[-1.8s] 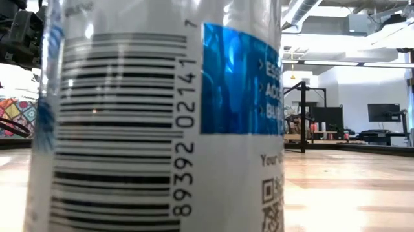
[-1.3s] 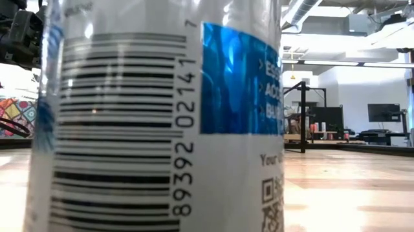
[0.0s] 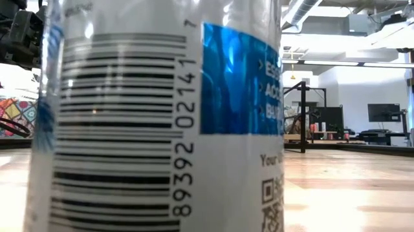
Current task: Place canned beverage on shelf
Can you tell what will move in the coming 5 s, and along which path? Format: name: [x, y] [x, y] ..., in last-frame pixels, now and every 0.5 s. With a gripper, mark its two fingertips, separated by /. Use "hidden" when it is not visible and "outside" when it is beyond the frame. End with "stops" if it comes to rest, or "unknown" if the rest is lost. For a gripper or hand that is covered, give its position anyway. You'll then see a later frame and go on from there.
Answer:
white and blue Celsius Arctic Vibe can: [158, 113] [158, 113] [158, 113] [158, 113] [158, 113] [158, 113] [158, 111] [189, 76] [280, 32] [327, 55] [302, 79]
robot's right gripper: outside outside outside outside outside outside outside outside outside [293, 15]/[300, 36] [268, 50]/[280, 62]

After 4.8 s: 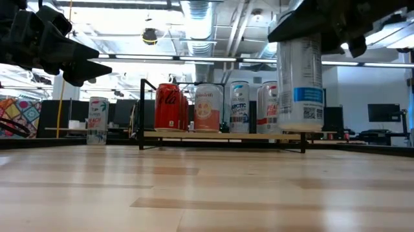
white and blue Celsius Arctic Vibe can: [300, 75] [305, 85] [290, 110] [294, 106] [290, 104] [289, 104] [289, 104] [289, 104] [289, 104] [288, 99] [287, 87]
robot's right gripper: [272, 45]/[284, 58] [272, 58]/[285, 69] [263, 85]/[279, 93] [256, 74]/[274, 85] [242, 49]/[262, 61] outside/[268, 20] outside/[281, 11] [276, 38]/[266, 51] [280, 47]/[268, 62] [279, 67]/[270, 79] [278, 64]/[277, 77]

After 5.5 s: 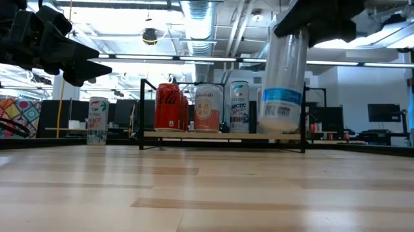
white and blue Celsius Arctic Vibe can: [285, 75] [264, 89] [246, 103] [240, 106] [235, 109] [231, 109] [230, 104] [227, 101] [227, 104] [230, 110] [231, 110]
robot's right gripper: [275, 45]/[283, 58] [260, 57]/[274, 65] [237, 78]/[254, 82] [222, 89]/[243, 96] [218, 85]/[239, 93] [216, 78]/[236, 86] [215, 76]/[233, 82] [213, 75]/[231, 82] [210, 74]/[229, 82] [206, 73]/[230, 83] [202, 31]/[217, 48]

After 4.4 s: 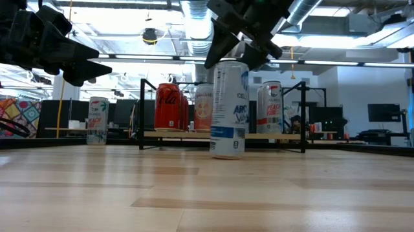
white and blue Celsius Arctic Vibe can: [230, 110] [231, 110] [231, 110] [231, 110] [231, 110] [234, 109] [234, 109] [234, 109] [235, 110] [244, 105] [239, 109]
robot's right gripper: [206, 74]/[230, 84] [201, 46]/[220, 59] [252, 18]/[244, 37] [235, 28]/[225, 37] [230, 67]/[225, 75] [221, 37]/[219, 50] [232, 46]/[229, 62] [228, 70]/[227, 82] [228, 98]/[230, 104] [231, 91]/[248, 96] [217, 93]/[241, 99]

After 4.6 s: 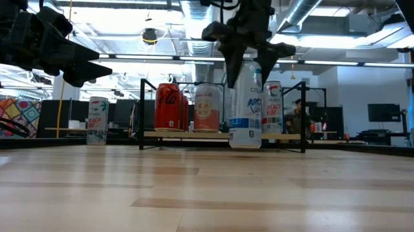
white and blue Celsius Arctic Vibe can: [246, 104] [238, 110] [231, 115] [231, 115] [231, 115] [231, 115] [231, 115] [231, 115] [231, 115] [232, 115] [235, 111]
robot's right gripper: [233, 94]/[253, 97] [217, 93]/[241, 99] [216, 95]/[243, 101] [211, 82]/[241, 95] [220, 70]/[235, 85] [230, 58]/[224, 70] [233, 76]/[225, 81] [235, 94]/[222, 97] [239, 99]/[220, 100] [243, 106]/[221, 105] [243, 104]/[228, 104]

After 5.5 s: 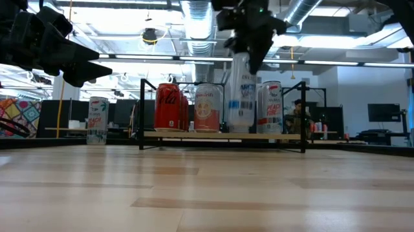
white and blue Celsius Arctic Vibe can: [243, 90] [250, 87] [248, 98] [245, 103] stops
robot's right gripper: [249, 84]/[239, 86] [257, 82]/[252, 85] [251, 88]/[248, 90] [249, 95]/[246, 97] [249, 95]/[246, 97] [250, 95]/[247, 97] [250, 95]/[246, 97] [250, 95]/[246, 97] [250, 94]/[246, 97] [247, 80]/[244, 84] [252, 35]/[248, 44]

